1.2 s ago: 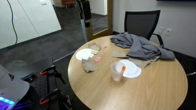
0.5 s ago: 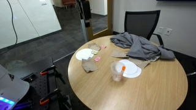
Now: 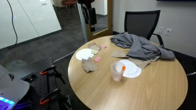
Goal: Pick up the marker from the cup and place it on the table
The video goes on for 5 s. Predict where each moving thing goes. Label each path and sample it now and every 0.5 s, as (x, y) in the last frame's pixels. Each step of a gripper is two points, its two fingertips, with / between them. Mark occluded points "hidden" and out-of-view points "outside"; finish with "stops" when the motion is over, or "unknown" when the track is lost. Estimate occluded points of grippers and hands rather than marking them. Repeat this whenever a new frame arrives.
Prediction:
orange marker: (122, 73) (122, 73) (122, 73) (122, 73) (122, 73) (122, 73) (122, 73) (122, 72) (122, 70) (121, 64) (119, 52)
gripper: (94, 31)/(88, 24) (105, 39)/(99, 32) (113, 47)/(109, 39) (118, 57)/(115, 47) (121, 66)/(118, 57) (123, 70)/(121, 63) (124, 69)/(123, 64) (125, 69)/(124, 66) (125, 67)/(124, 65) (124, 60)/(123, 58) (121, 46)/(120, 44)

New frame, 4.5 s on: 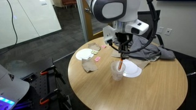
orange marker: (121, 64) (119, 51) (114, 44) (108, 41) (104, 43) (102, 45) (99, 47) (99, 50) (101, 52) (105, 53) (105, 53)
gripper: (123, 59)/(123, 57) (121, 45)/(120, 43) (116, 35)/(115, 34) (109, 35)/(108, 34) (106, 38)/(104, 37) (104, 40)/(102, 39) (101, 43)/(100, 42) (101, 45)/(100, 44) (103, 46)/(101, 45) (107, 44)/(101, 41) (110, 35)/(103, 32)

